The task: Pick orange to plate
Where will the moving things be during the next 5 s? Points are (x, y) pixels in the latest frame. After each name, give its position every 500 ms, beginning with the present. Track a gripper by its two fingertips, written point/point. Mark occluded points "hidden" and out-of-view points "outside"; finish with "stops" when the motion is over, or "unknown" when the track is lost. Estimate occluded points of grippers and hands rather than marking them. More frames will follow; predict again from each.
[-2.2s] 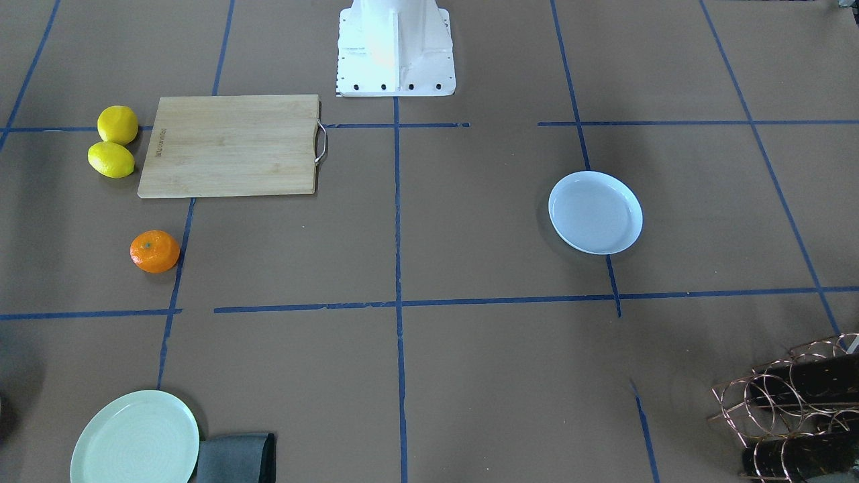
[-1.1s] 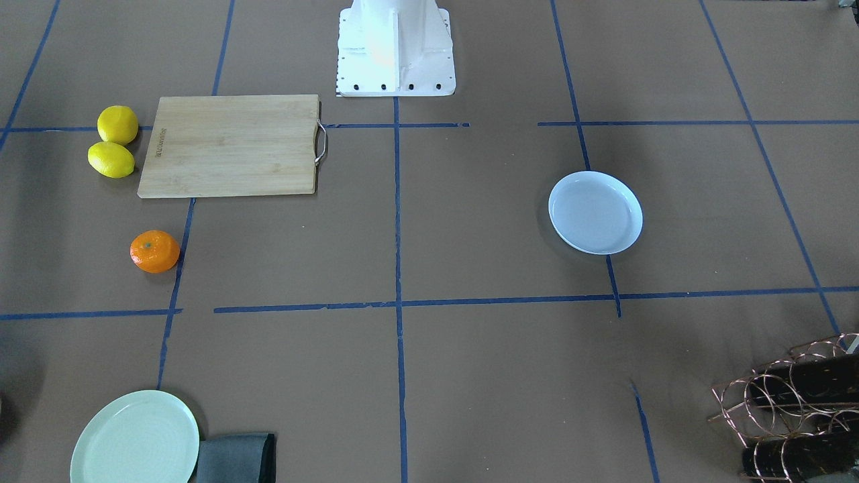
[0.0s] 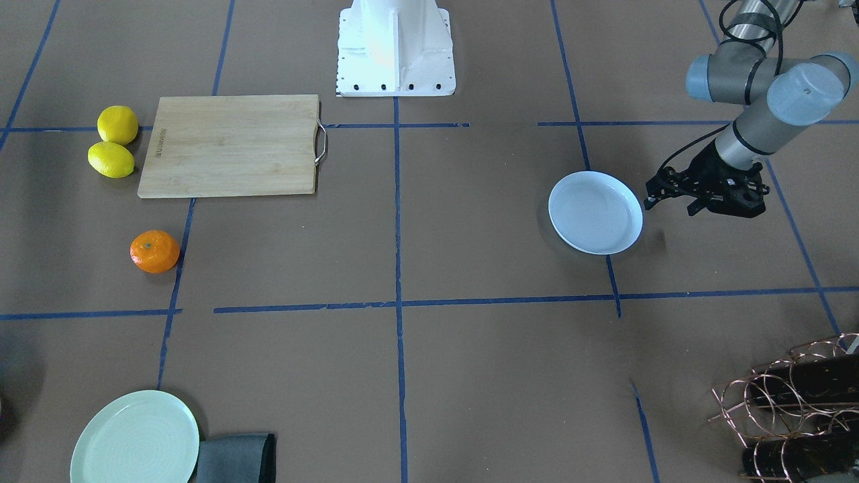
light blue plate: (595, 212) (595, 212) (595, 212) (540, 216) (467, 220) (405, 228) (396, 235) stops
robot's left gripper: (686, 214)/(646, 208) (655, 212)/(617, 207) (642, 214)/(618, 211) (616, 209)/(615, 209) (531, 203)/(530, 203) (446, 222)/(445, 222) (436, 227)/(435, 227) (440, 222)/(423, 223) stops
robot's right gripper: outside outside outside outside outside outside outside outside (99, 230)/(49, 236) (155, 237)/(106, 242) (168, 246)/(119, 250)

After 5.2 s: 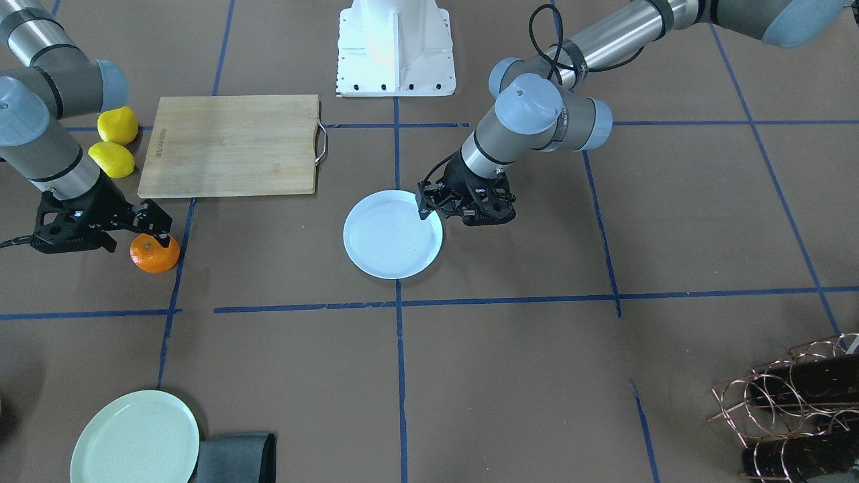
orange: (154, 251) (154, 251) (194, 248) (239, 246) (287, 243) (381, 240) (387, 236) stops
robot's left gripper: (441, 218)/(419, 219) (440, 216)/(418, 217) (440, 213)/(418, 213) (462, 190)/(440, 188) (501, 171)/(480, 168) (507, 174)/(485, 172) (508, 177)/(486, 175) (508, 177)/(486, 175) (507, 177)/(485, 175) (524, 183)/(502, 180) (636, 197)/(612, 190)
robot's right gripper: (174, 248)/(125, 253) (179, 253)/(130, 257) (180, 254)/(137, 256) (238, 250)/(201, 251) (380, 249)/(345, 246) (407, 246)/(373, 241) (408, 243)/(374, 239) (409, 238)/(375, 234) (412, 235)/(372, 231) (381, 219)/(336, 215) (207, 205)/(156, 204)

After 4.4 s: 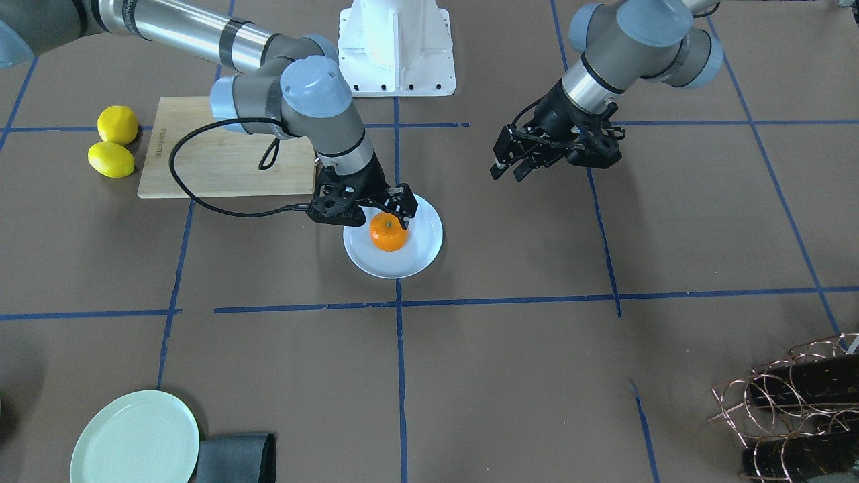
robot's left gripper: (513, 179)/(491, 177) (592, 194)/(569, 188) (761, 207)/(734, 198) outside outside outside outside outside outside outside outside
robot's right gripper: (404, 227)/(360, 222) (266, 203)/(217, 201) (65, 205)/(6, 211) outside outside outside outside outside outside outside outside

